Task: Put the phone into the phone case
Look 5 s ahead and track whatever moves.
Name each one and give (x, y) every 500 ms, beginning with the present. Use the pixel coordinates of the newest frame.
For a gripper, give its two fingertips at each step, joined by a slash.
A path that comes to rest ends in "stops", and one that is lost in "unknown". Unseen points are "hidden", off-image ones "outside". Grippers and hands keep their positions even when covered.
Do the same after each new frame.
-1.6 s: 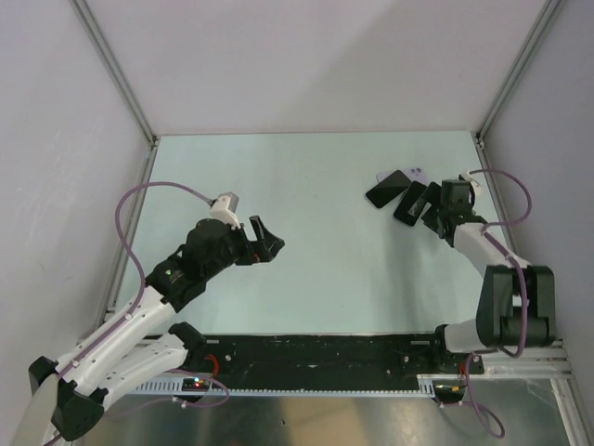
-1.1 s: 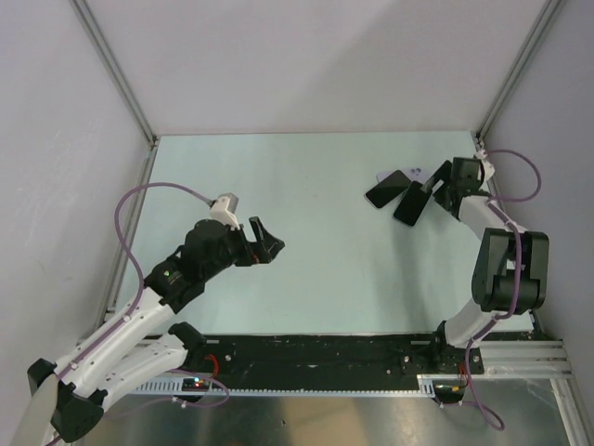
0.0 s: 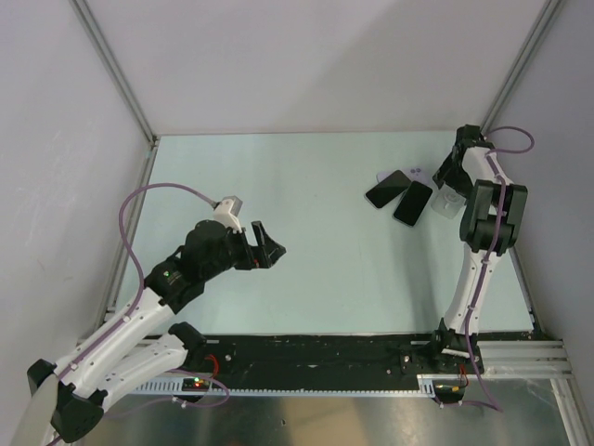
clear phone case: (451, 197) (451, 197) (452, 218) (436, 226) (327, 242) (301, 252) (303, 252) (311, 247) (319, 243) stops
robot's left gripper: (257, 249)/(283, 248) (256, 249)/(283, 248) (258, 250)/(284, 249) (259, 252)/(286, 250) (259, 255)/(287, 251) (269, 270)/(291, 264) (277, 264)/(297, 258) (288, 251)/(309, 244) (290, 248)/(312, 241) (283, 248)/(306, 242) (281, 249)/(305, 243)
robot's right gripper: (443, 189)/(467, 203) (444, 195)/(464, 207) (443, 212)/(463, 226) (422, 216)/(442, 232) (315, 235)/(335, 243) (289, 243)/(305, 253) (293, 241)/(314, 252) (317, 226)/(337, 240) (391, 210)/(416, 227) (408, 203)/(433, 218) (404, 196)/(430, 210)

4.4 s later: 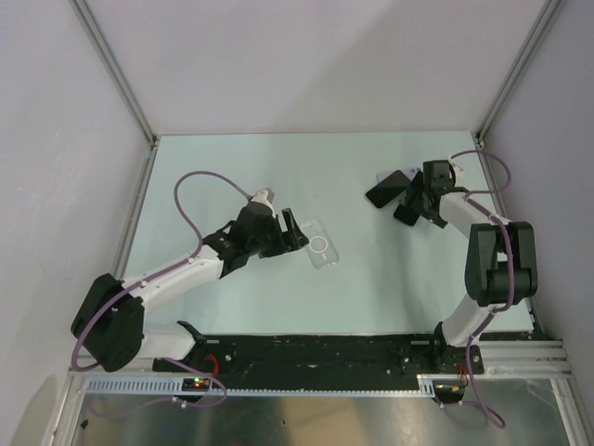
clear phone case: (319, 243) (319, 243) (319, 243) (319, 243) (319, 243) (319, 243) (316, 246) (300, 260) (288, 274) stops
black phone: (413, 203) (414, 203) (415, 204) (416, 205) (408, 216) (387, 221) (374, 223) (347, 236) (317, 255) (295, 259) (286, 260)
robot's left gripper: (284, 247)/(307, 240) (282, 249)/(305, 243) (281, 249)/(305, 243) (281, 250)/(305, 244) (276, 249)/(297, 242) (291, 235)/(305, 231) (296, 237)/(302, 236) (281, 252)/(281, 252) (265, 263)/(271, 260) (234, 260)/(242, 254) (229, 263)/(237, 257)
robot's right gripper: (408, 204)/(434, 219) (405, 197)/(430, 212) (403, 199)/(428, 212) (406, 204)/(426, 214) (403, 211)/(424, 221) (375, 219)/(397, 226) (364, 220)/(386, 226) (340, 232)/(361, 232) (310, 260)/(328, 255) (279, 266)/(300, 259) (277, 265)/(299, 256)

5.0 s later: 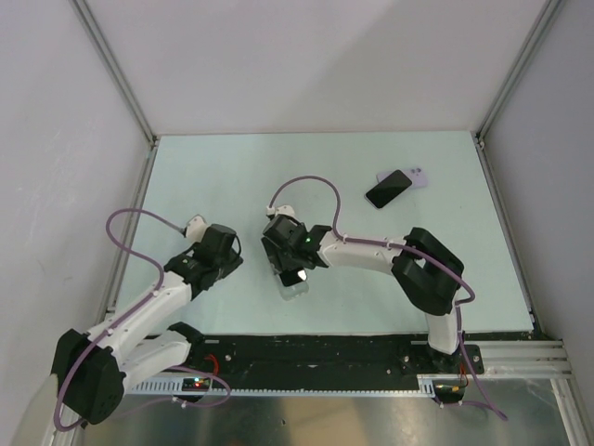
robot's left gripper: (229, 263)/(237, 256) (230, 263)/(238, 257) (230, 264)/(239, 257) (232, 264)/(242, 257) (243, 271)/(251, 265) (269, 279)/(275, 277) (275, 280)/(281, 278) (277, 279)/(283, 277) (278, 280)/(283, 277) (279, 265)/(287, 263) (268, 224)/(274, 222)
robot's right gripper: (277, 266)/(298, 257) (271, 274)/(293, 264) (278, 275)/(299, 265) (277, 274)/(300, 264) (281, 272)/(307, 262) (299, 275)/(310, 272) (300, 278)/(306, 276) (303, 279)/(306, 278) (304, 281)/(306, 281) (313, 287)/(316, 286) (316, 293)/(321, 292)

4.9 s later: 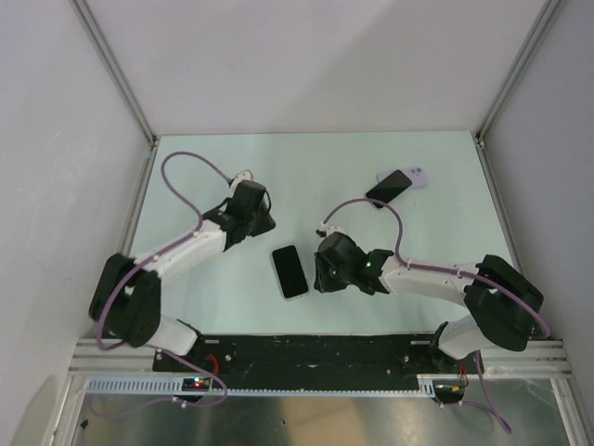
black phone: (290, 271) (290, 271) (288, 270) (287, 268) (286, 265) (286, 264) (291, 265) (298, 268) stops
robot's left gripper: (267, 225)/(273, 222) (278, 235)/(280, 234) (278, 246)/(278, 246) (271, 265)/(271, 265) (257, 243)/(259, 242) (259, 249)/(260, 249) (263, 253)/(264, 253) (267, 270)/(269, 270) (267, 264)/(273, 263) (271, 269)/(277, 268) (275, 268)/(278, 267)
robot's right gripper: (315, 286)/(321, 285) (309, 299)/(311, 299) (308, 292)/(310, 292) (315, 256)/(317, 256) (319, 266)/(322, 266) (311, 278)/(313, 278) (319, 269)/(320, 269) (326, 260)/(328, 261) (326, 262)/(329, 262) (325, 260)/(329, 260) (335, 265)/(336, 266)

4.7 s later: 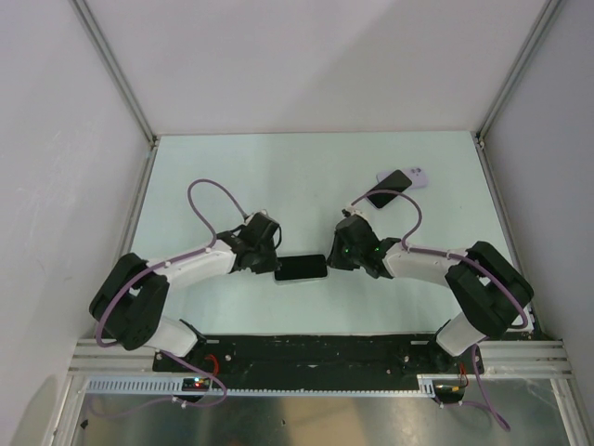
clear phone case: (301, 269) (301, 269) (302, 268) (305, 265) (308, 262) (311, 260) (311, 262) (303, 270) (297, 277) (294, 280) (291, 281)
black phone: (301, 268) (301, 268) (302, 267) (305, 264) (308, 260) (311, 258) (311, 261) (303, 269) (297, 276) (294, 279) (291, 280)
robot's left gripper: (274, 268)/(278, 267) (275, 268)/(279, 268) (278, 269)/(280, 269) (279, 270)/(281, 269) (288, 259)/(290, 258) (288, 257)/(292, 255) (287, 266)/(293, 264) (278, 278)/(292, 275) (272, 288)/(282, 283) (267, 292)/(276, 285) (264, 296)/(273, 288)
robot's right gripper: (328, 262)/(330, 262) (333, 269)/(334, 269) (330, 267)/(331, 267) (330, 265)/(330, 265) (338, 261)/(339, 261) (339, 260)/(340, 260) (338, 259)/(339, 259) (329, 259)/(330, 259) (322, 263)/(323, 263) (318, 267)/(319, 267) (317, 267)/(319, 267)

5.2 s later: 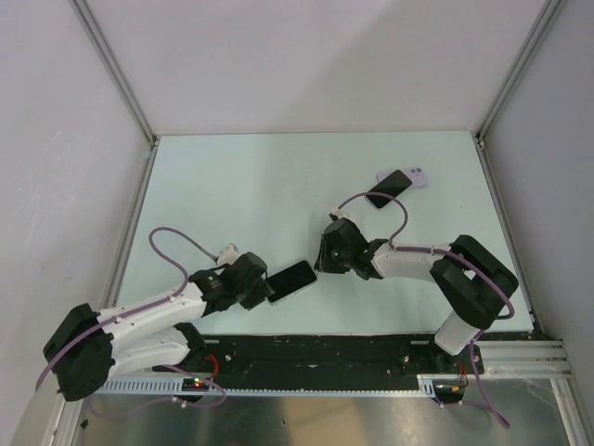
clear phone case: (291, 282) (291, 282) (291, 282) (291, 282) (291, 282) (304, 274) (330, 263) (339, 260) (340, 259) (337, 260) (331, 262)
black phone: (291, 281) (291, 281) (291, 281) (291, 281) (291, 281) (304, 273) (330, 262) (339, 259) (340, 258) (337, 260) (331, 262)
robot's left gripper: (264, 297)/(272, 290) (266, 297)/(273, 292) (268, 296)/(271, 294) (269, 298)/(272, 295) (270, 300)/(274, 298) (279, 295)/(283, 294) (318, 280)/(321, 278) (310, 278)/(311, 277) (299, 288)/(299, 288) (333, 295)/(333, 295) (315, 267)/(315, 267)
robot's right gripper: (316, 266)/(323, 267) (321, 272)/(323, 272) (319, 274)/(321, 274) (318, 274)/(320, 274) (318, 274)/(320, 274) (328, 271)/(330, 271) (343, 273)/(345, 273) (345, 231)/(356, 231) (335, 224)/(345, 222) (343, 231)/(352, 230) (347, 249)/(356, 248)

